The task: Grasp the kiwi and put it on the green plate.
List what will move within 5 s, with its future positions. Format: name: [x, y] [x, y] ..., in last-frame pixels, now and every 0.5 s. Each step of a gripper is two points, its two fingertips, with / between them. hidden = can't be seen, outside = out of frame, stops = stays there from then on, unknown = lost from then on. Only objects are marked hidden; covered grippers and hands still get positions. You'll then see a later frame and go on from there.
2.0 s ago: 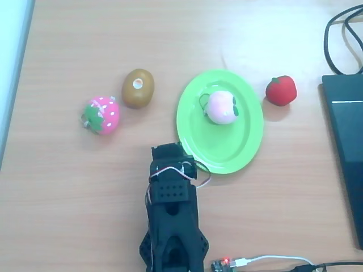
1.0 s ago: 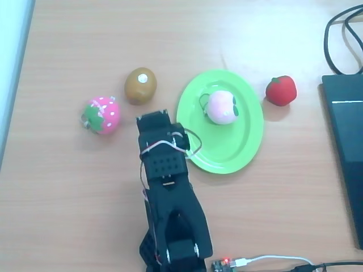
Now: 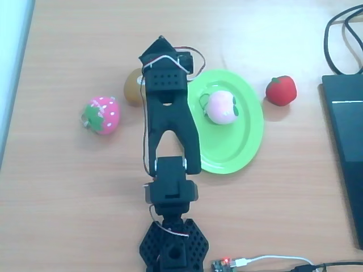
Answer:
brown kiwi: [140, 87] [141, 88] [141, 88] [141, 88] [141, 88] [141, 88] [141, 88] [147, 90] [153, 92] [154, 89] [157, 84]
gripper: [169, 65]/[169, 64] [163, 68]/[161, 67] [160, 81]/[132, 69] [158, 94]/[127, 83] [161, 87]/[125, 72] [164, 86]/[127, 71] [166, 91]/[131, 76] [165, 96]/[134, 84] [166, 98]/[139, 87] [166, 98]/[140, 87] [164, 84]/[138, 71]

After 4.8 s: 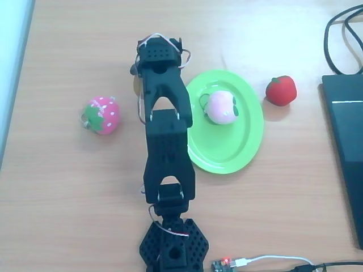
brown kiwi: [153, 83] [163, 84] [190, 108] [207, 121] [218, 127] [225, 129] [217, 122] [214, 121] [214, 123] [214, 125] [215, 127]
pale pink toy peach: [222, 107] [222, 107] [222, 107] [222, 107] [222, 107] [222, 105] [221, 100] stops
gripper: [163, 89]/[138, 77] [176, 92]/[153, 74] [205, 124]/[188, 103] [215, 139]/[201, 119] [224, 156]/[215, 134] [226, 159]/[220, 138] [221, 142]/[215, 119] [221, 139]/[213, 113] [219, 140]/[211, 113] [210, 134]/[200, 106] [192, 122]/[191, 116]

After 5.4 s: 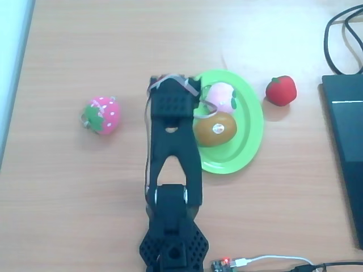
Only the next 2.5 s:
gripper: [176, 119]/[176, 119] [170, 152]/[170, 152] [170, 166]/[170, 166] [171, 168]/[171, 168] [170, 168]/[170, 168] [168, 169]/[168, 169]

